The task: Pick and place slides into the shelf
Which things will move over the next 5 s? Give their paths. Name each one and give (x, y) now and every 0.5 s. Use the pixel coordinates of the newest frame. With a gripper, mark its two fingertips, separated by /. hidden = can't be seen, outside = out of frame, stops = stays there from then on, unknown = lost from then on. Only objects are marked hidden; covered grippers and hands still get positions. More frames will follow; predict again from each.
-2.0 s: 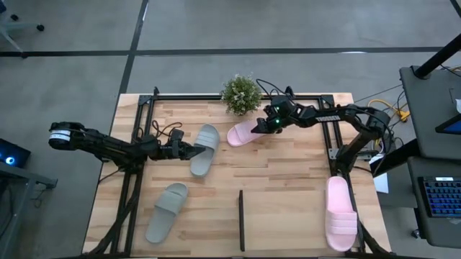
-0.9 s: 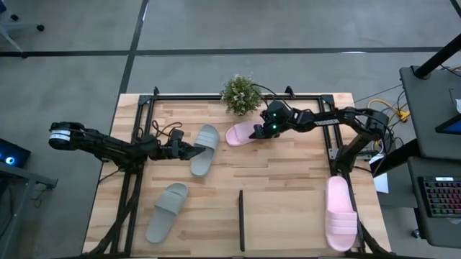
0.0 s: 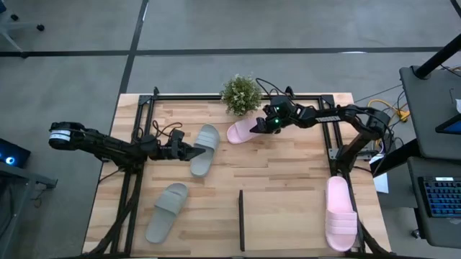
pink slide: (250, 129) (249, 129) (246, 129) (244, 129) (242, 131) (242, 133) (246, 136) (250, 138) (256, 140) (262, 141) (270, 151)
robot's right gripper: (250, 131)/(254, 132) (250, 132)/(254, 133) (246, 125)/(250, 127) (243, 130)/(247, 131) (240, 130)/(242, 131) (241, 132)/(241, 132) (243, 136)/(243, 136) (249, 138)/(249, 138) (259, 140)/(259, 140) (266, 140)/(266, 140) (275, 152)/(275, 152)

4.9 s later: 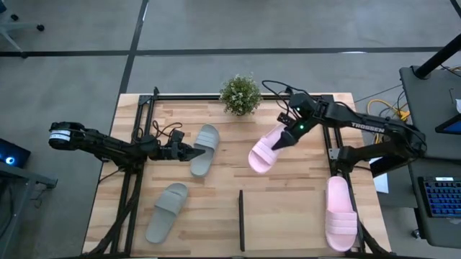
pink slide: (269, 147) (277, 165) (285, 178) (292, 189) (299, 196) (306, 202) (313, 209) (314, 215) stops
robot's right gripper: (273, 149)/(273, 149) (282, 166)/(282, 165) (291, 180)/(291, 179) (298, 192)/(298, 192) (306, 200)/(306, 200) (315, 207)/(315, 207) (321, 213)/(320, 213) (323, 218)/(323, 218) stops

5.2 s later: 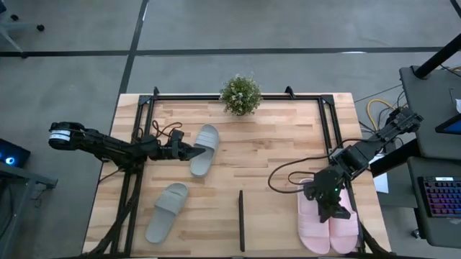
robot's left gripper: (205, 150)/(205, 150) (205, 153)/(205, 153) (205, 153)/(205, 153) (207, 156)/(207, 156) (211, 158)/(210, 157) (213, 161)/(212, 159) (212, 153)/(212, 151) (206, 150)/(206, 146) (204, 153)/(205, 150) (201, 147)/(203, 143) (198, 143)/(201, 139)
robot's right gripper: (322, 222)/(321, 220) (325, 223)/(322, 218) (324, 220)/(319, 213) (300, 196)/(296, 189) (268, 178)/(267, 173) (261, 171)/(262, 167) (257, 159)/(259, 155) (257, 159)/(258, 155) (257, 158)/(258, 154) (255, 156)/(255, 152) (255, 155)/(254, 152)

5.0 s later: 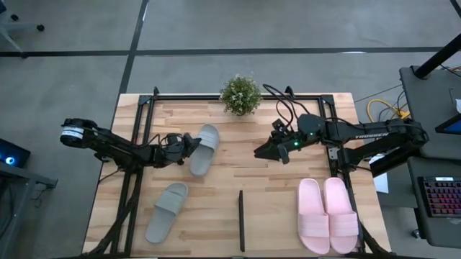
grey slide: (205, 150) (204, 148) (205, 147) (207, 147) (210, 149) (215, 153) (223, 160) (230, 166) (229, 168) stops
robot's left gripper: (198, 142)/(201, 139) (198, 141)/(200, 137) (205, 139)/(207, 135) (206, 138)/(206, 138) (212, 141)/(212, 141) (216, 148)/(216, 148) (224, 157)/(224, 157) (229, 165)/(229, 165) (228, 168)/(228, 168) (230, 166)/(230, 166) (233, 170)/(233, 170)
robot's right gripper: (255, 155)/(254, 152) (254, 155)/(254, 152) (254, 158)/(254, 154) (255, 160)/(254, 156) (255, 161)/(255, 157) (266, 164)/(266, 159) (274, 165)/(274, 161) (274, 164)/(275, 161) (274, 165)/(275, 161) (266, 165)/(267, 161) (259, 167)/(261, 164)

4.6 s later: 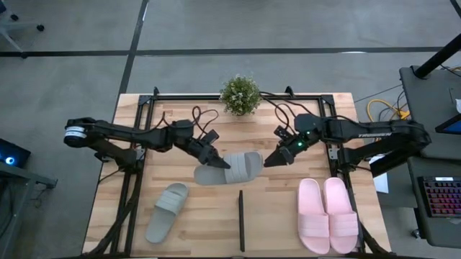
grey slide: (230, 168) (231, 170) (233, 172) (236, 168) (239, 165) (242, 161) (254, 147) (260, 134) (260, 123) (261, 111) (260, 106)
robot's left gripper: (230, 167)/(230, 167) (234, 170)/(234, 170) (238, 172)/(238, 172) (237, 171)/(237, 171) (238, 165)/(237, 165) (237, 160)/(234, 160) (237, 147)/(236, 146) (237, 134)/(237, 132) (239, 127)/(239, 126) (239, 118)/(241, 117) (239, 113)/(241, 112)
robot's right gripper: (264, 165)/(265, 162) (259, 167)/(260, 163) (259, 166)/(260, 164) (259, 162)/(259, 162) (260, 158)/(260, 158) (269, 151)/(269, 151) (281, 140)/(282, 140) (291, 131)/(291, 131) (292, 119)/(292, 119) (289, 113)/(290, 113) (286, 115)/(286, 115)

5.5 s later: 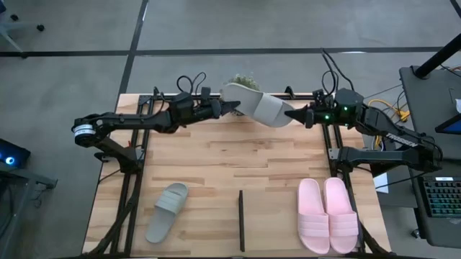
grey slide: (259, 105) (255, 109) (254, 105) (254, 105) (254, 105) (254, 106) (256, 111) (259, 119) (261, 124) (262, 127) (263, 127)
robot's left gripper: (238, 104)/(239, 103) (237, 100)/(239, 99) (238, 102)/(240, 101) (239, 103)/(240, 103) (240, 104)/(240, 104) (240, 105)/(240, 105) (240, 105)/(240, 105) (242, 116)/(242, 116) (242, 118)/(242, 118) (242, 122)/(241, 122) (243, 129)/(242, 129)
robot's right gripper: (285, 113)/(285, 113) (280, 116)/(280, 116) (279, 112)/(280, 112) (279, 112)/(280, 112) (279, 113)/(280, 113) (281, 114)/(281, 113) (281, 115)/(281, 115) (284, 123)/(284, 123) (288, 128)/(288, 128) (292, 125)/(293, 124) (291, 120)/(292, 118)

